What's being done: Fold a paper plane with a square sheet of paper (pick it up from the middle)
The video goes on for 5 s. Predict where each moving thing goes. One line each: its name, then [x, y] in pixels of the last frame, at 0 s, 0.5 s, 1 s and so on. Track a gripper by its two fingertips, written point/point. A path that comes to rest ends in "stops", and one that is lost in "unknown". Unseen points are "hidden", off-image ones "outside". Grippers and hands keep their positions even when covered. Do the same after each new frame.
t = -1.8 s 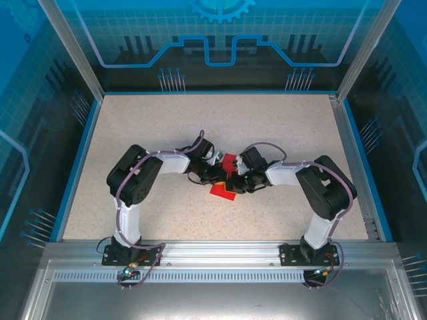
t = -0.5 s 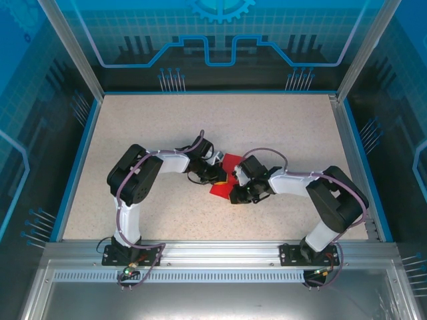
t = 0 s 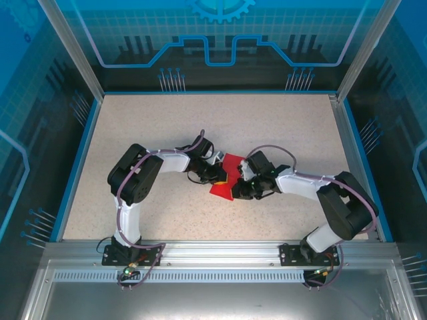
robot's left gripper: [225, 182]/[225, 182] [225, 182]/[226, 182] [223, 182]/[225, 181] [218, 178]/[221, 176] [209, 169]/[213, 167] [212, 171]/[218, 170] [214, 188]/[220, 187] [215, 194]/[221, 194] [216, 195]/[220, 195] [216, 195]/[221, 195] [215, 191]/[222, 191]
robot's right gripper: [232, 196]/[233, 196] [228, 195]/[229, 195] [229, 195]/[230, 195] [230, 196]/[231, 196] [231, 197]/[233, 198] [235, 182]/[241, 183] [234, 182]/[240, 184] [236, 182]/[238, 183] [236, 180]/[237, 180] [235, 182]/[238, 182] [235, 185]/[241, 186]

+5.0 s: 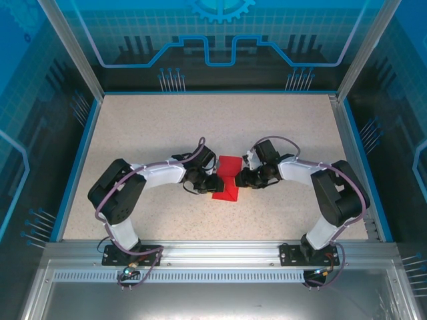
red folded paper: [228, 179] [228, 179] [227, 177] [227, 173] [226, 169] [226, 166] [226, 163] [227, 161] [227, 160] [227, 160] [234, 156]
robot's left gripper: [215, 191]/[222, 191] [212, 185]/[221, 183] [213, 183]/[222, 179] [218, 176]/[225, 170] [221, 169]/[226, 163] [224, 166]/[225, 164] [222, 168]/[223, 166] [222, 162]/[223, 162] [224, 159]/[224, 159] [224, 161]/[225, 160] [223, 164]/[226, 159]
robot's right gripper: [236, 185]/[241, 186] [232, 184]/[235, 185] [229, 179]/[230, 179] [228, 173]/[228, 173] [229, 170]/[229, 171] [230, 168]/[231, 168] [231, 167]/[233, 168] [235, 170]/[241, 176] [229, 164]/[233, 174] [228, 167]/[230, 171] [232, 168]/[233, 169]

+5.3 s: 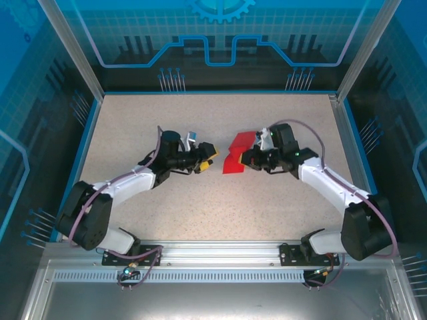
red folded paper: [240, 153] [250, 156] [230, 174] [224, 180] stops
robot's left gripper: [212, 162]/[218, 153] [187, 150]/[195, 140] [170, 151]/[178, 141] [172, 158]/[180, 147] [205, 179]/[214, 174] [214, 184]/[220, 183] [213, 186]/[216, 186] stops
robot's right gripper: [240, 161]/[240, 161] [253, 170]/[253, 170] [231, 187]/[234, 185] [214, 190]/[225, 186] [242, 183]/[253, 184] [240, 185]/[251, 187] [239, 188]/[249, 190] [238, 190]/[249, 192] [234, 186]/[245, 188] [232, 183]/[243, 184] [229, 182]/[240, 184]

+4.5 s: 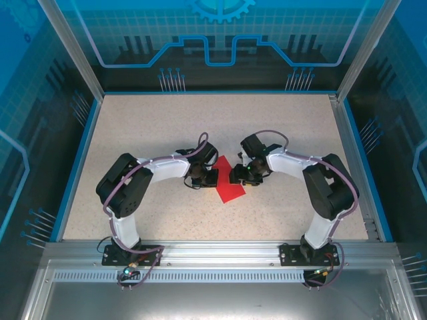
robot's right gripper: [232, 183]/[243, 184] [229, 182]/[240, 184] [226, 182]/[235, 184] [225, 182]/[233, 185] [226, 178]/[233, 182] [233, 184]/[238, 186] [237, 185]/[241, 186] [240, 185]/[241, 185] [235, 185]/[235, 185] [227, 184]/[228, 184] [221, 182]/[221, 182]

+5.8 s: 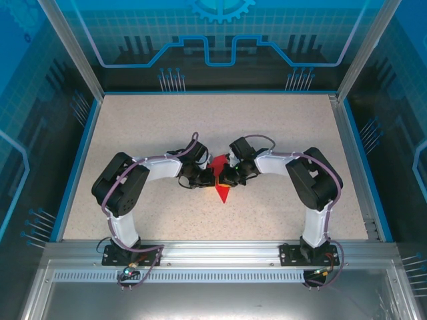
robot's left gripper: [213, 186]/[213, 186] [213, 185]/[213, 185] [213, 185]/[213, 185] [213, 185]/[213, 185] [213, 185]/[213, 185] [211, 185]/[211, 185] [207, 180]/[207, 180] [206, 178]/[206, 178] [211, 181]/[211, 181] [216, 181]/[216, 181] [215, 183]/[215, 183]

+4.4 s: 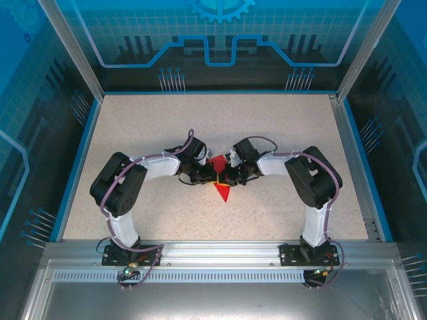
robot's right gripper: [219, 184]/[219, 184] [219, 184]/[219, 184] [219, 183]/[219, 183] [221, 184]/[221, 184] [224, 183]/[224, 183] [226, 181]/[226, 181] [232, 178]/[232, 178] [235, 176]/[235, 176] [240, 170]/[240, 170] [232, 186]/[232, 186] [230, 186]/[230, 186]

